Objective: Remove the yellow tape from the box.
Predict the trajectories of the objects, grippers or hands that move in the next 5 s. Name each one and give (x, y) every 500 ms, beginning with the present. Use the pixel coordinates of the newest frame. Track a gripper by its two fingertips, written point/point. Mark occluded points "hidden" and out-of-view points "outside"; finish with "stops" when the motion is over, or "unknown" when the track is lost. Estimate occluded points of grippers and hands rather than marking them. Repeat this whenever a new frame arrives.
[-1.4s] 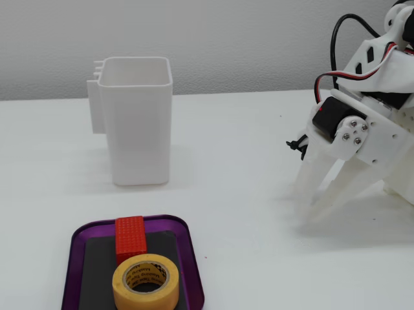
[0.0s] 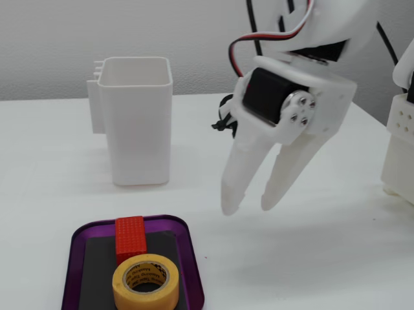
yellow tape roll: (146, 284) (146, 284) (145, 285) (147, 285) (150, 285) (156, 276) (170, 232) (184, 187) (221, 218) (257, 248) (257, 248)
red block: (131, 243) (131, 243) (130, 244) (131, 244) (133, 244) (136, 243) (138, 242) stops
shallow purple box: (133, 267) (133, 267) (133, 268) (135, 268) (138, 268) (141, 268) (142, 267) stops
gripper: (265, 189)/(248, 174) (213, 215)/(199, 198) (197, 236)/(184, 219) (188, 246)/(175, 228) (181, 252)/(168, 233) (191, 260)/(183, 248) (183, 256)/(183, 255) (205, 182)/(205, 181) (271, 212)/(270, 211) (279, 223)/(276, 220) (283, 205)/(267, 189)

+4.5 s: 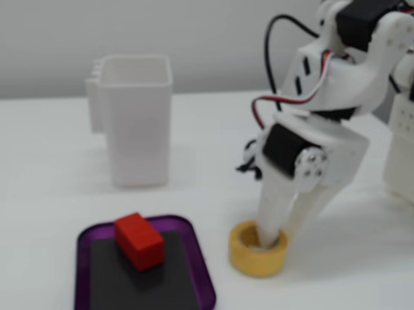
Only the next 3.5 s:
gripper: (279, 223)/(276, 220) (283, 205)/(267, 189) (305, 129)/(286, 115) (313, 179)/(300, 163) (317, 185)/(314, 181) (318, 185)/(317, 184) stops

